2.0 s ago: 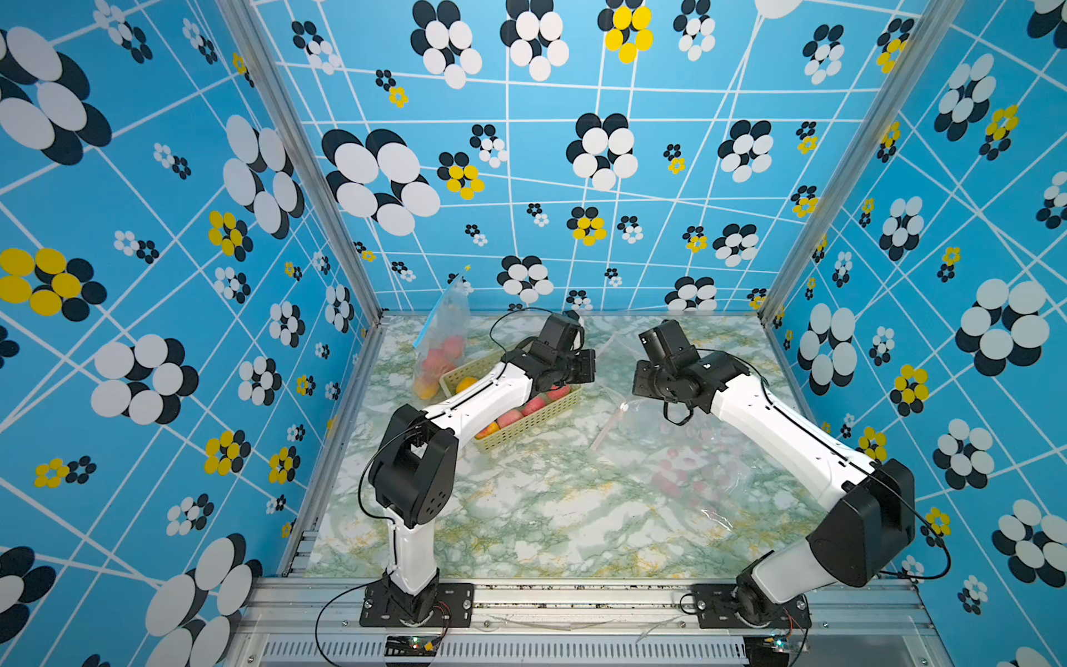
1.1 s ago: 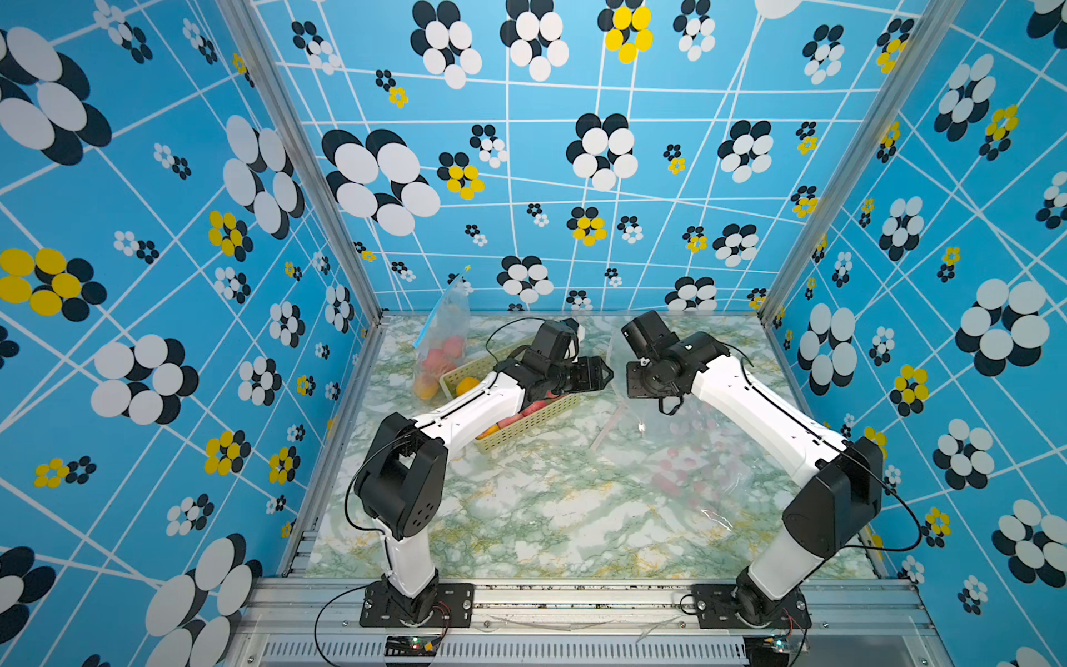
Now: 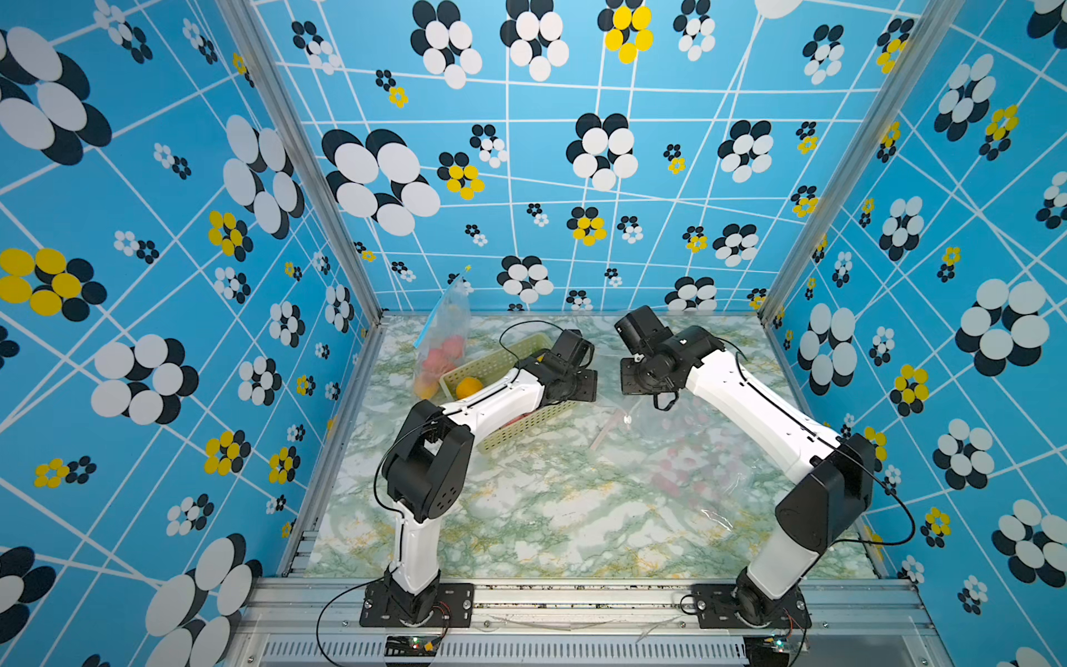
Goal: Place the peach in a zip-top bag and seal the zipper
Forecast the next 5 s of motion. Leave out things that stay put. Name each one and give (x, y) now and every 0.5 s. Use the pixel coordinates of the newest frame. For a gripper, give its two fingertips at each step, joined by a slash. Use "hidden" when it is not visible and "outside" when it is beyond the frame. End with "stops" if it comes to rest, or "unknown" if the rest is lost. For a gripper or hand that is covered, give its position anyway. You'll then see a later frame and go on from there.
yellow-orange peach: hidden hidden hidden (542, 370) (540, 372) (539, 372) (543, 364) (551, 351) (594, 355) (595, 363) (605, 366)
robot's left gripper: (570, 385)/(595, 387) (571, 371)/(604, 372) (525, 358)/(555, 354) (526, 361)/(554, 356) (528, 366)/(552, 362) (525, 368)/(551, 364) (528, 369)/(547, 366) (536, 346)/(556, 342) (585, 354)/(604, 351) (590, 364)/(608, 362) (589, 360)/(614, 357)
robot's right gripper: (639, 382)/(639, 382) (634, 382)/(635, 382) (633, 382)/(633, 382) (632, 382)/(632, 382) (631, 382)/(632, 382) (631, 384)/(632, 384) (631, 385)/(631, 385) (625, 386)/(625, 386) (618, 383)/(618, 383) stops

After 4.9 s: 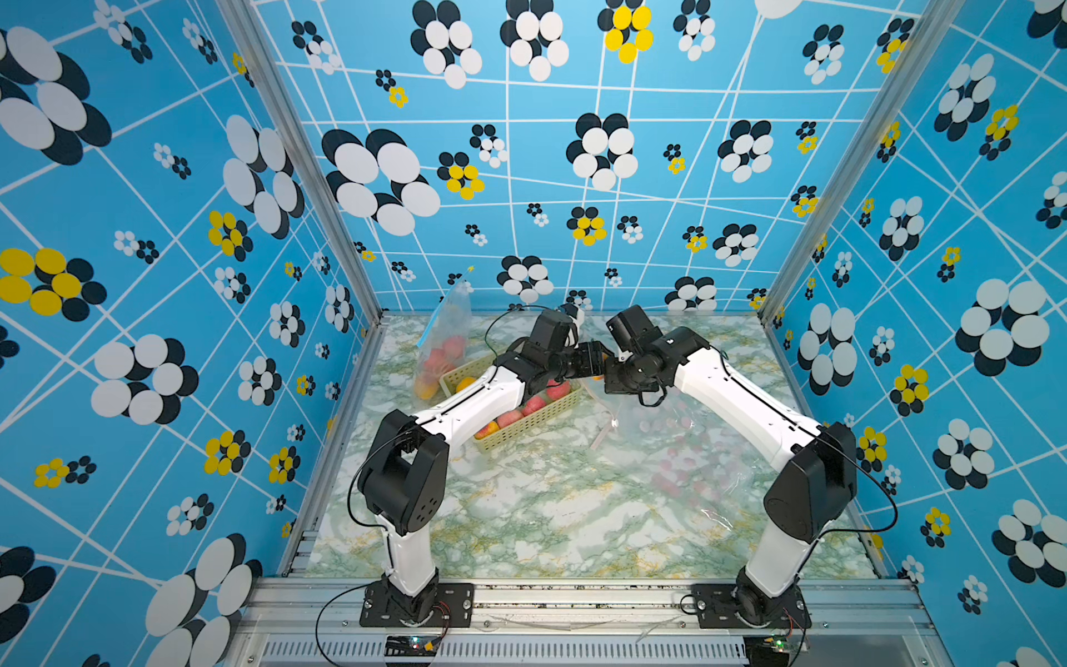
yellow-orange peach: (602, 362) (619, 383) (629, 395) stops
pink-red peach: (557, 387) (557, 387) (557, 387) (557, 387) (557, 388) (554, 386) hidden hidden (547, 379) (542, 377) (541, 364)
robot's left gripper: (590, 360)/(613, 357) (586, 361)/(613, 358) (568, 344)/(600, 343) (524, 352)/(564, 349) (529, 377)/(561, 378) (536, 385)/(564, 386) (533, 394)/(561, 395) (535, 386)/(563, 387) (537, 379)/(563, 380) (538, 379)/(560, 380) (529, 358)/(552, 357)

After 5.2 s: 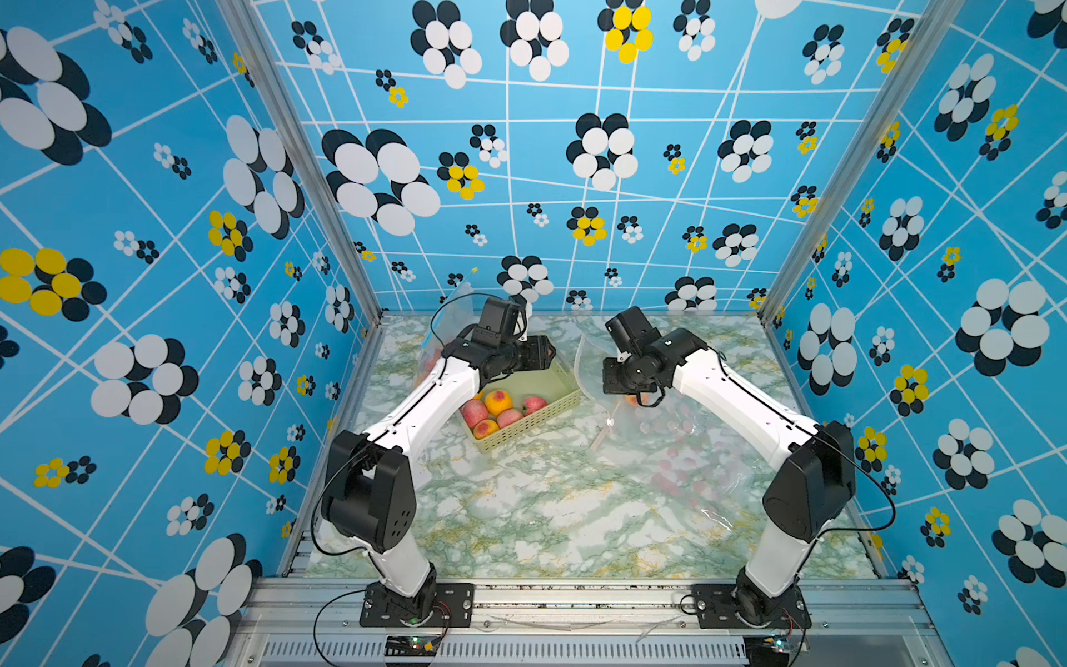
pink-red peach: (544, 354) (578, 359) (603, 372) (622, 389) stops
yellow-orange peach: (497, 402) (497, 402) (497, 402) (497, 402) (497, 402) (497, 402) (497, 402) (497, 404) (500, 395) (504, 385) (529, 376)
robot's left gripper: (532, 354)/(555, 352) (575, 355)/(597, 354) (584, 370)/(606, 370) (579, 369)/(608, 369) (553, 350)/(593, 351) (498, 372)/(536, 372) (487, 399)/(517, 400) (484, 400)/(515, 403) (486, 403)/(514, 406) (494, 394)/(517, 395) (510, 364)/(533, 361)

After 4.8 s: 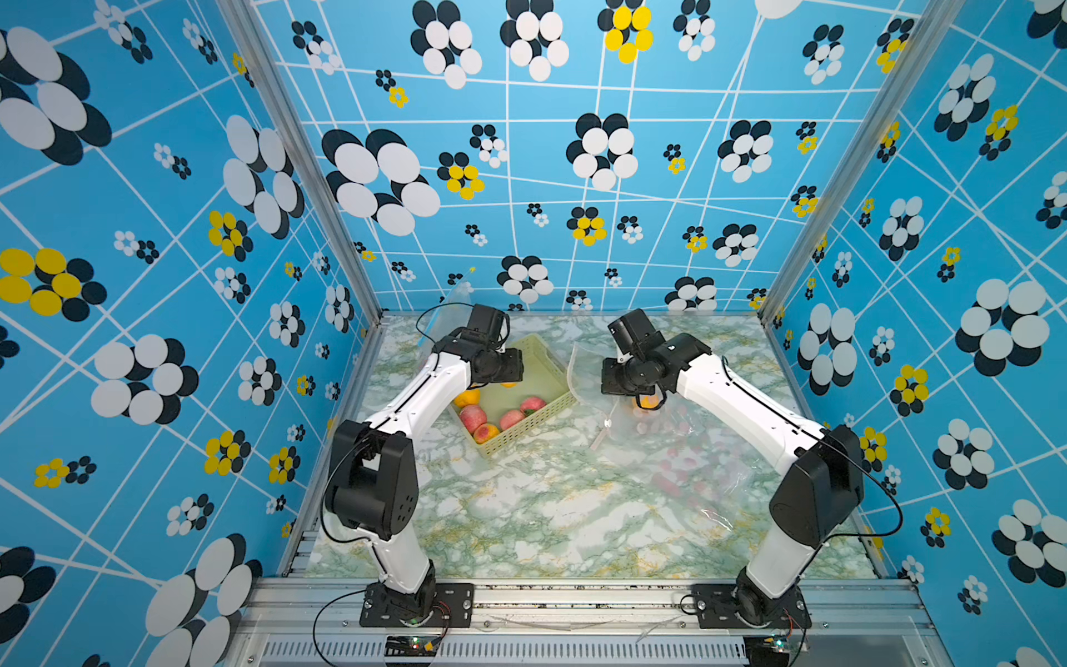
yellow-orange peach: (507, 377) (554, 376) (587, 375) (597, 375) (624, 395) stops
robot's left gripper: (499, 371)/(522, 370) (539, 362)/(561, 360) (578, 374)/(599, 373) (580, 373)/(608, 374) (573, 372)/(609, 373) (543, 361)/(581, 365) (525, 380)/(560, 386) (524, 378)/(556, 384) (517, 393)/(546, 397) (514, 401)/(542, 406) (514, 401)/(541, 406)

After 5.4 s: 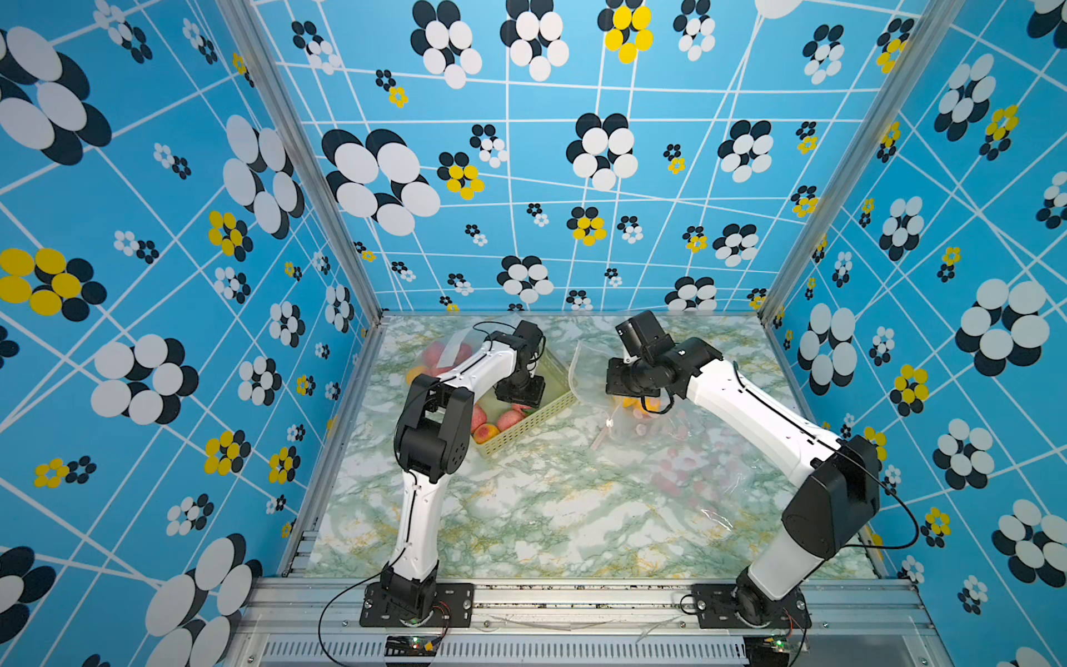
yellow-orange peach: (649, 404) (649, 404) (647, 404) (644, 405) (640, 407) (644, 411) (647, 410) (662, 416) (667, 423) (645, 432) (619, 433)
pink-red peach: hidden hidden hidden hidden hidden hidden (642, 375) (655, 381) (651, 388) (618, 399) (607, 403)
yellow-orange peach: (627, 397) (627, 397) (625, 397) (625, 398) (625, 399) (635, 401) (635, 400) (648, 406) (654, 416) (634, 430) (609, 427)
pink-red peach: (523, 402) (526, 378) (558, 361) (577, 370) (592, 385) (608, 388) (622, 381) (638, 384) (638, 396) (617, 407) (601, 409)
pink-red peach: (509, 420) (519, 412) (534, 405) (529, 408) (518, 414) (521, 411) (521, 412) (520, 414) (520, 414) hidden hidden
robot's left gripper: (516, 402)/(537, 406) (520, 373)/(542, 376) (544, 359)/(565, 360) (577, 368)/(598, 370) (581, 365)/(609, 369) (580, 352)/(612, 356) (522, 315)/(564, 321) (483, 303)/(525, 304) (480, 307)/(521, 314) (518, 337)/(546, 369) (549, 368)/(572, 409)
robot's right gripper: (614, 383)/(615, 383) (614, 383)/(615, 383) (612, 381)/(613, 381) (609, 379)/(610, 379) (610, 379)/(611, 379) (620, 377)/(620, 377) (655, 354)/(655, 354) (683, 349)/(684, 349) (683, 357)/(684, 357) (653, 366)/(654, 366) (637, 369)/(637, 369)

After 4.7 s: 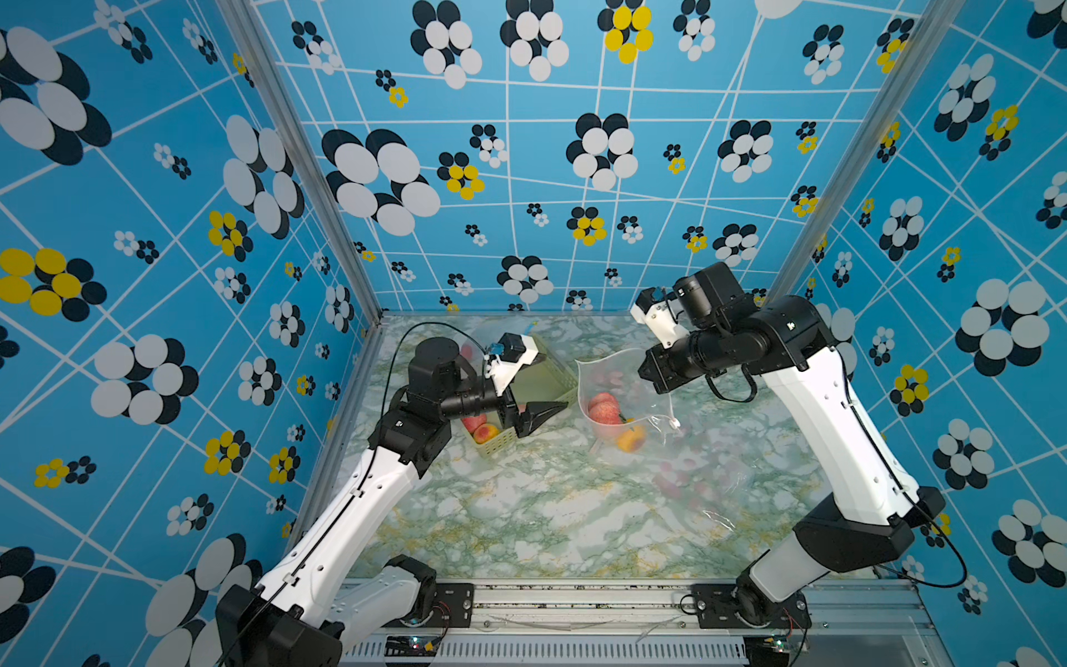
clear zip-top bag with white slider: (624, 402) (610, 395) (617, 369) (630, 371) (635, 376) (614, 384) (616, 415) (615, 431) (606, 429) stops
yellow-orange peach: (632, 437) (610, 430) (610, 410) (618, 414) (616, 416) (589, 412) (597, 443) (602, 460) stops
pink-red peach: (602, 405) (610, 402) (617, 387) (624, 393) (620, 404) (589, 429) (595, 459) (598, 475) stops
yellow-orange peach: (622, 437) (600, 420) (600, 410) hidden hidden (565, 402) (571, 431) (573, 447) stops
pink-red peach: (605, 412) (598, 407) (602, 385) (613, 389) (616, 392) (592, 390) (597, 422) (600, 437) stops
robot's left gripper: (546, 358)/(566, 402) (561, 382)/(585, 419) (590, 388)/(624, 421) (622, 371)/(634, 379) (619, 368)/(621, 370) (593, 347)/(593, 348) (586, 386)/(586, 388) (583, 388)/(583, 390) (576, 382)/(576, 384) (563, 384)/(566, 394) (565, 375)/(566, 379)
robot's right gripper: (641, 374)/(641, 373) (625, 368)/(626, 369) (638, 342)/(638, 342) (642, 345)/(642, 346) (653, 331)/(667, 345) (665, 324)/(688, 324) (625, 357)/(641, 341) (594, 380)/(607, 360) (590, 402)/(598, 388) (603, 388)/(604, 387) (600, 389)/(601, 389)

